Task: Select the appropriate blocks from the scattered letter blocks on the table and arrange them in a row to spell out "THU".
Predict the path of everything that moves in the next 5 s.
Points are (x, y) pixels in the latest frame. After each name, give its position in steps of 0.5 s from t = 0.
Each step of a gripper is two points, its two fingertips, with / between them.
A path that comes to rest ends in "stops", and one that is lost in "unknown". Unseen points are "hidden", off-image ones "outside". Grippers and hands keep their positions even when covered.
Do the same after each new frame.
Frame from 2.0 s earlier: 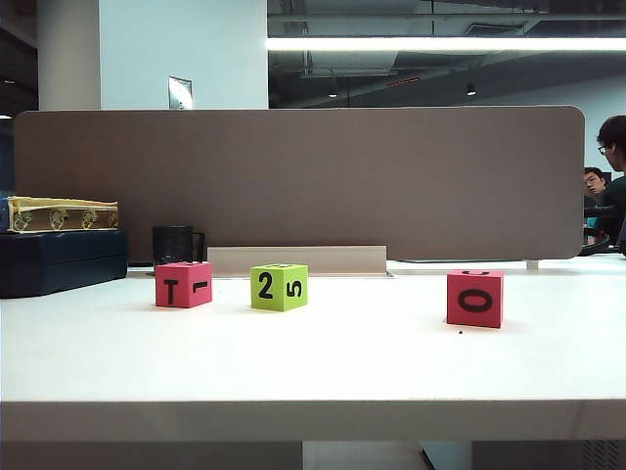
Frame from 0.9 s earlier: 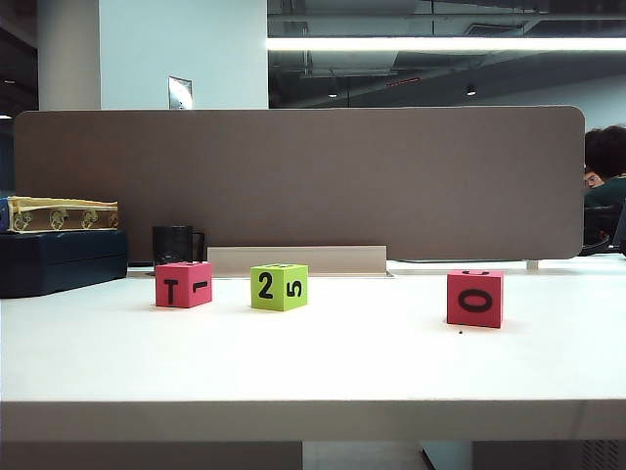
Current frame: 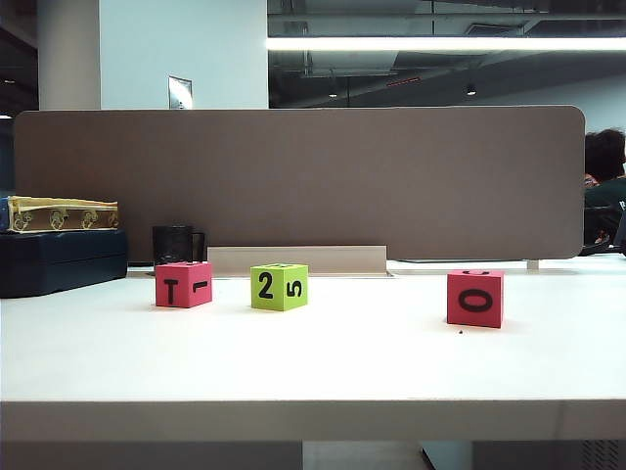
robot's left gripper: outside outside outside (43, 25)/(43, 24) (113, 83)/(114, 83) (179, 138)/(180, 138) (197, 201)/(197, 201) (190, 244)/(191, 244) (173, 249)/(202, 248) (163, 255)/(206, 253) (168, 277)/(210, 274)
robot's right gripper: outside outside outside (564, 39)/(566, 40) (518, 108)/(519, 108) (493, 111)/(494, 111) (465, 127)/(467, 128) (462, 132)/(464, 132) (466, 134)/(467, 135) stops

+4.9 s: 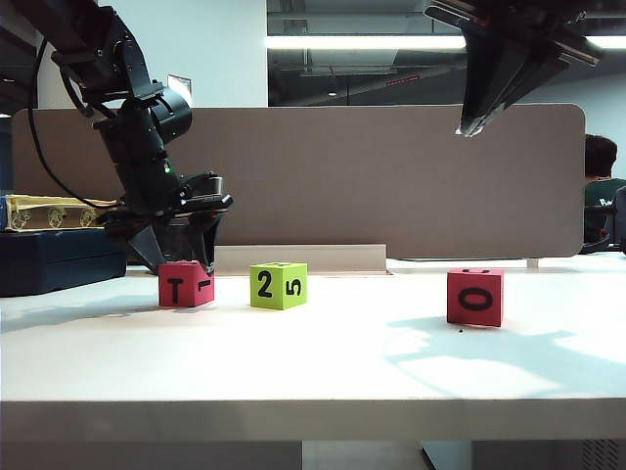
pink block with T and 1: (187, 284) (188, 284) (188, 284) (191, 283) (185, 281) (190, 273) (183, 244) (152, 256) (135, 257) (125, 267) (136, 293)
robot's left gripper: (168, 277)/(210, 274) (161, 289)/(192, 287) (161, 285)/(208, 281) (175, 274)/(208, 272) (166, 279)/(201, 276) (172, 283)/(200, 281) (166, 250)/(194, 247) (124, 260)/(156, 256) (102, 262)/(136, 257) (95, 262)/(144, 256) (101, 270)/(148, 264)
robot's right gripper: (468, 136)/(470, 136) (468, 136)/(470, 136) (473, 139)/(474, 139) (473, 139)/(475, 139) (473, 139)/(474, 139) (473, 139)/(474, 139) (473, 139)/(475, 139) (473, 139)/(475, 139) (474, 140)/(476, 140) (478, 142)/(479, 142) (481, 144)/(483, 144)

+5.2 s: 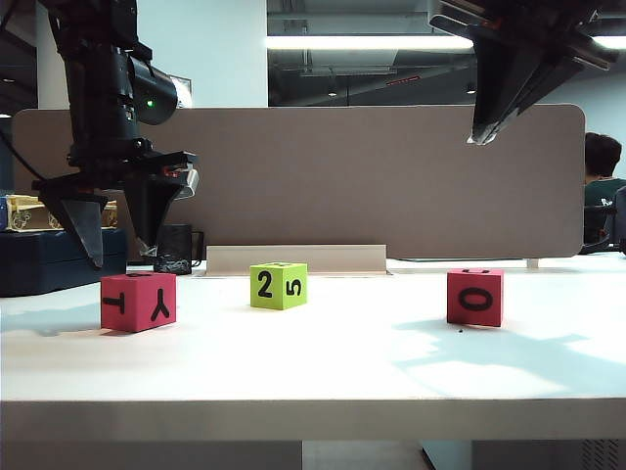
pink block with T and 1: (139, 302) (139, 302) (139, 302) (139, 302) (139, 302) (155, 287) (166, 292) (168, 293) (190, 292) (199, 292) (200, 292)
robot's left gripper: (101, 269)/(149, 264) (138, 263)/(144, 263) (152, 259)/(153, 259) (143, 264)/(144, 264) (145, 280)/(146, 280) (165, 275)/(165, 275) (159, 233)/(159, 233) (127, 270)/(128, 270) (177, 279)/(177, 279) (207, 272)/(223, 267) (235, 225)/(260, 217)
robot's right gripper: (480, 144)/(482, 144) (378, 111)/(380, 112) (324, 151)/(325, 152) (325, 151)/(326, 152) (326, 151)/(327, 152) (326, 152)/(328, 152) (330, 155)/(332, 156) (332, 157)/(334, 158) (331, 157)/(333, 157) (333, 157)/(334, 157) (422, 178)/(444, 179)

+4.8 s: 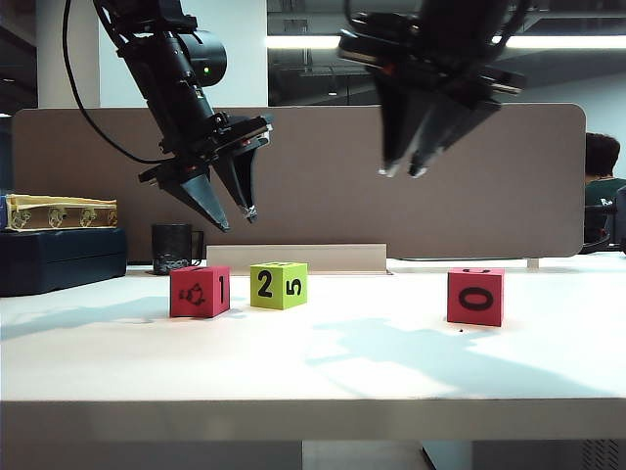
green block with 2 and 5: (279, 286) (279, 286) (279, 286) (276, 283) (279, 285) (280, 285) (282, 285) (285, 283) (291, 284) stops
robot's left gripper: (230, 230)/(253, 222) (250, 240)/(292, 232) (267, 245)/(306, 239) (260, 261)/(306, 260) (269, 240)/(318, 237) (262, 257)/(312, 257) (264, 267)/(302, 266) (263, 274)/(303, 271) (267, 277)/(317, 270) (269, 271)/(316, 267) (273, 280)/(311, 277)
robot's right gripper: (391, 175)/(414, 177) (465, 158)/(500, 158) (442, 119)/(444, 119) (417, 115)/(419, 115) (417, 115)/(418, 115) (418, 116)/(420, 116) (421, 117)/(423, 118) stops

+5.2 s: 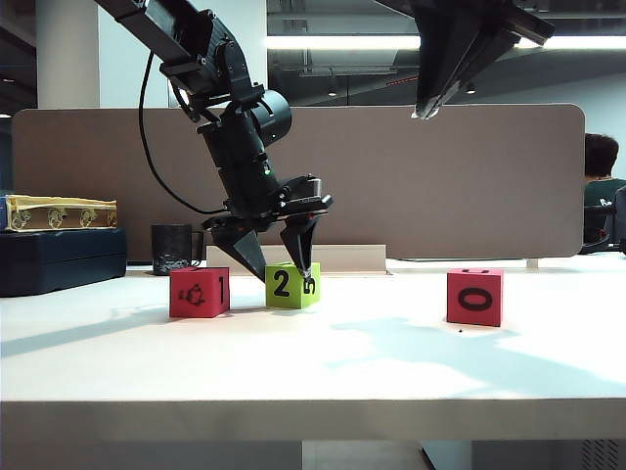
green block with 2 and 5: (293, 285) (293, 285) (293, 285) (292, 285) (289, 281) (291, 277) (286, 283) (282, 289) stops
robot's left gripper: (272, 281)/(308, 279) (266, 281)/(302, 279) (270, 273)/(313, 270) (277, 278)/(310, 276) (271, 281)/(301, 280) (273, 262)/(302, 260) (262, 271)/(291, 269) (256, 273)/(298, 270) (232, 196)/(286, 199) (196, 166)/(225, 170) (199, 164)/(223, 166)
robot's right gripper: (424, 118)/(425, 119) (424, 119)/(425, 119) (426, 120)/(428, 120) (426, 120)/(428, 120) (426, 120)/(428, 120) (426, 120)/(428, 120) (426, 120)/(428, 121) (424, 119)/(426, 120) (466, 176)/(467, 176) (474, 218)/(495, 220) (522, 279)/(523, 279)

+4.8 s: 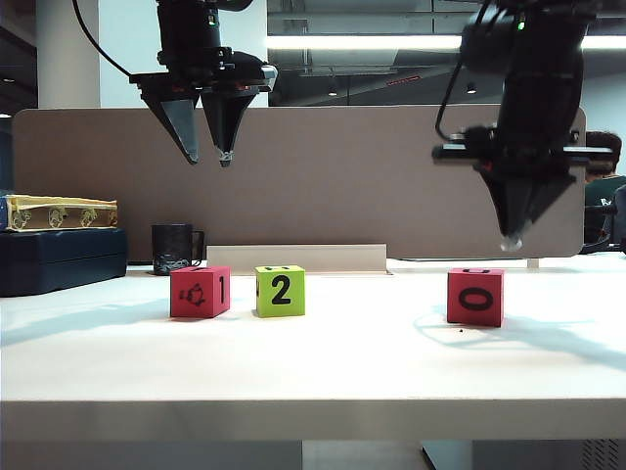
pink block with T and 1: (200, 292) (200, 292) (200, 292) (200, 292) (200, 292) (200, 292) (200, 292) (200, 292) (200, 292) (203, 292) (228, 291)
pink block with O: (475, 298) (470, 296) (441, 292) (423, 291) (406, 291) (353, 291) (333, 292) (332, 292) (331, 292) (328, 292) (319, 292)
robot's left gripper: (196, 164)/(225, 167) (202, 163)/(226, 165) (209, 161)/(228, 163) (206, 157)/(227, 160) (205, 157)/(226, 161) (196, 161)/(217, 165) (161, 190)/(174, 193) (127, 233)/(137, 234) (144, 267)/(146, 267) (176, 286)/(179, 286) (210, 284)/(212, 284)
robot's right gripper: (512, 246)/(514, 246) (512, 294)/(514, 294) (475, 304)/(476, 304) (477, 298)/(478, 298) (439, 284)/(440, 284) (388, 285)/(389, 285) (368, 298)/(369, 298) (367, 296)/(368, 296) (362, 291)/(364, 292) (361, 291)/(362, 292) (348, 291)/(349, 291)

